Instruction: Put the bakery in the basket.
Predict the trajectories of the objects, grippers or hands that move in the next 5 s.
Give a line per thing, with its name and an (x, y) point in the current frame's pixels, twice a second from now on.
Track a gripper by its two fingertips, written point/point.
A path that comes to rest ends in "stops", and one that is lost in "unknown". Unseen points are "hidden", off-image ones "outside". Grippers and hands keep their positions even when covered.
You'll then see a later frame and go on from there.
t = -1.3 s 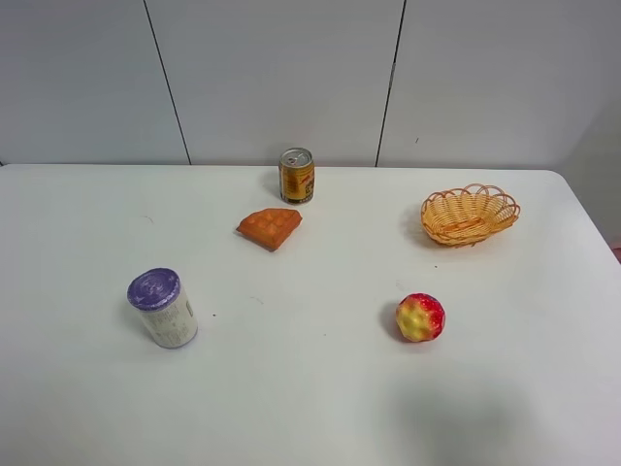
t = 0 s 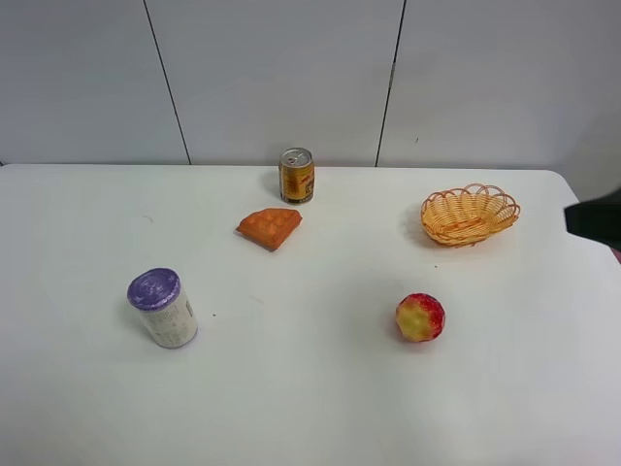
brown waffle wedge: (270, 227) (270, 227) (270, 227) (270, 227) (270, 227) (270, 227) (270, 228) (269, 230) (244, 188) (293, 65) (439, 110)
black robot gripper: outside outside (246, 181)/(273, 164) (249, 216)/(271, 201) (246, 244)/(266, 232) (245, 243)/(263, 234) (250, 248)/(267, 238) (257, 249)/(271, 237) (231, 207)/(250, 194) (271, 86)/(299, 72) (411, 130)/(442, 118)

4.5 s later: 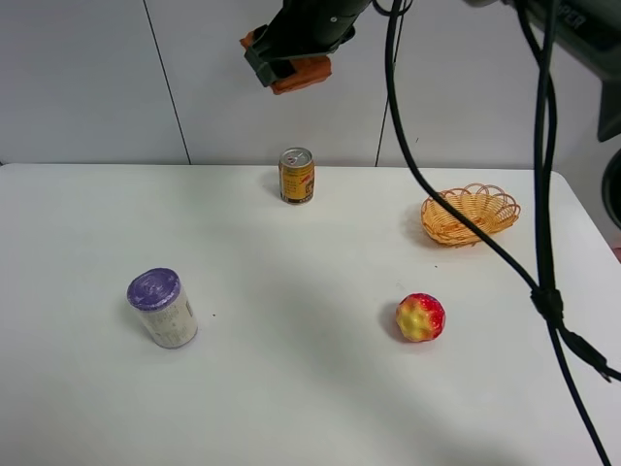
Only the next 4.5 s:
brown waffle wedge: (287, 63) (433, 109) (474, 147) (474, 182) (473, 209) stops
black robot gripper: (266, 84)/(293, 70) (405, 128)/(436, 116) (446, 164)/(475, 157) (448, 195)/(473, 196) (455, 206)/(477, 214) (479, 151)/(498, 161) outside outside outside outside

